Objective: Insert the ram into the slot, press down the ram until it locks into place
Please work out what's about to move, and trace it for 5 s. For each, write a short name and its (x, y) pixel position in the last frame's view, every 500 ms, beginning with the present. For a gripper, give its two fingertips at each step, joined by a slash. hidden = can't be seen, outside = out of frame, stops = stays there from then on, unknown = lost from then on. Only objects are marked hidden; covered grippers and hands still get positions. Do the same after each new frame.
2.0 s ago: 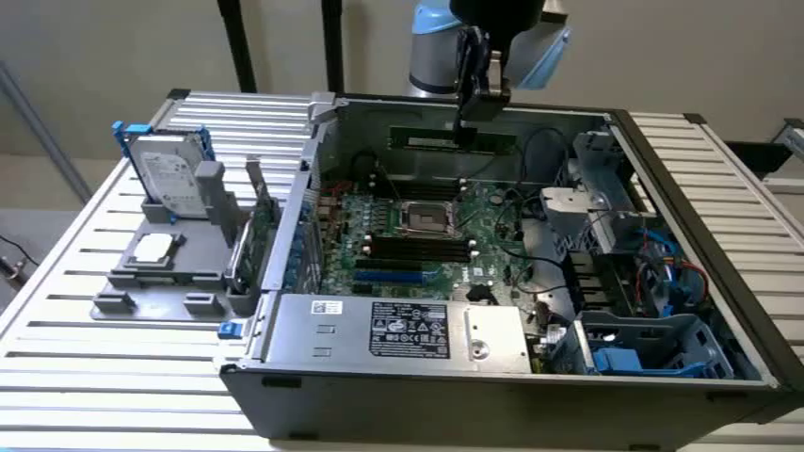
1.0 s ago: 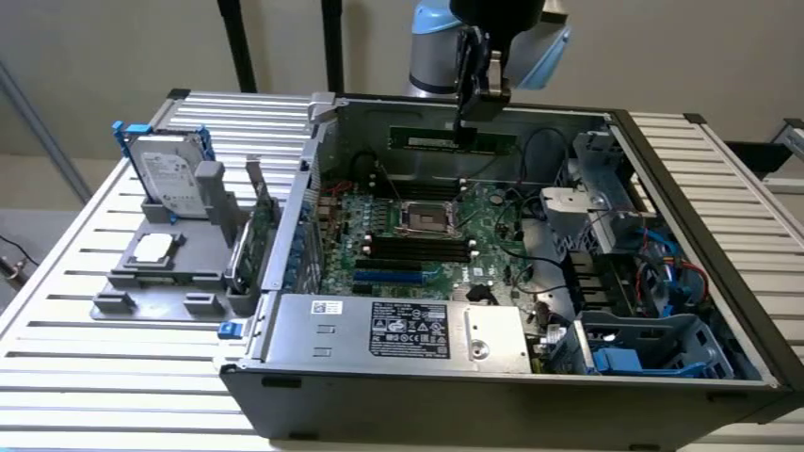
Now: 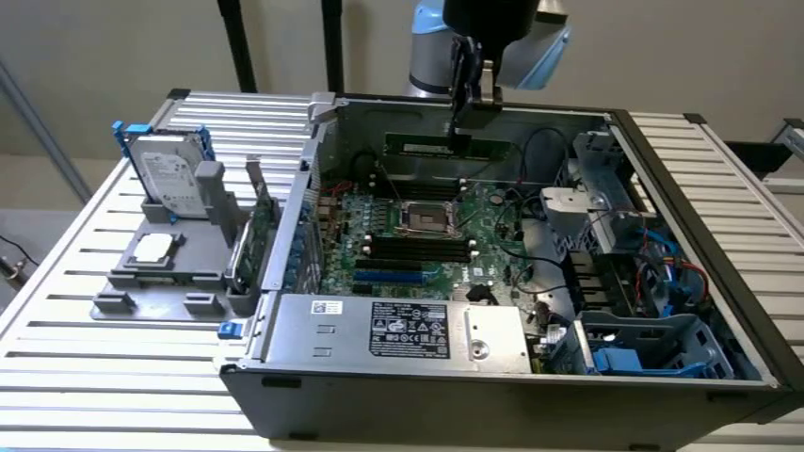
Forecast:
green RAM stick: (447, 147) (437, 154) (430, 161) (428, 166) (426, 172) (426, 178) (426, 185) (427, 190) (428, 196) (428, 201) (427, 206)
gripper: (459, 135)/(460, 136) (450, 140)/(450, 142) (444, 146)/(444, 148) (442, 152)/(442, 153) (440, 158)/(440, 160) (439, 164)/(439, 166) (438, 170)/(438, 171) (439, 176)/(439, 177) (439, 181)/(440, 183) (438, 187)/(438, 188) (437, 191)/(437, 193)

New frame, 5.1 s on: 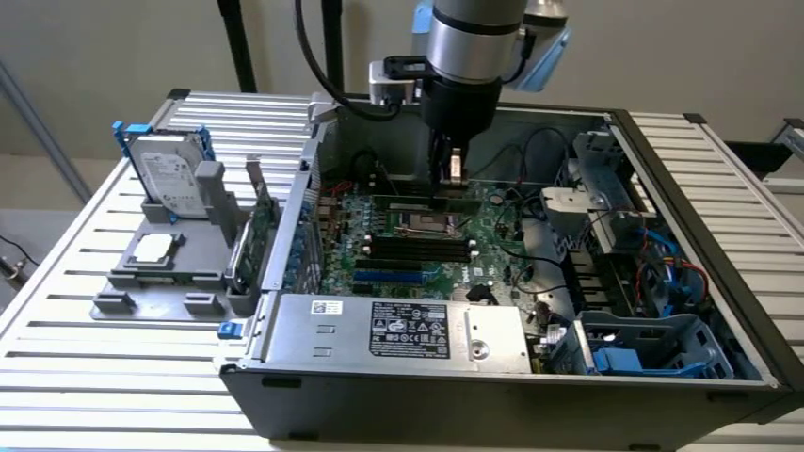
green RAM stick: (427, 207) (426, 213) (426, 218) (425, 223) (424, 229) (423, 235) (422, 240) stops
gripper: (437, 192)/(437, 193) (435, 196)/(436, 198) (434, 201)/(434, 203) (433, 207)/(433, 209) (432, 213)/(433, 214) (431, 218)/(431, 220) (430, 224)/(430, 226) stops

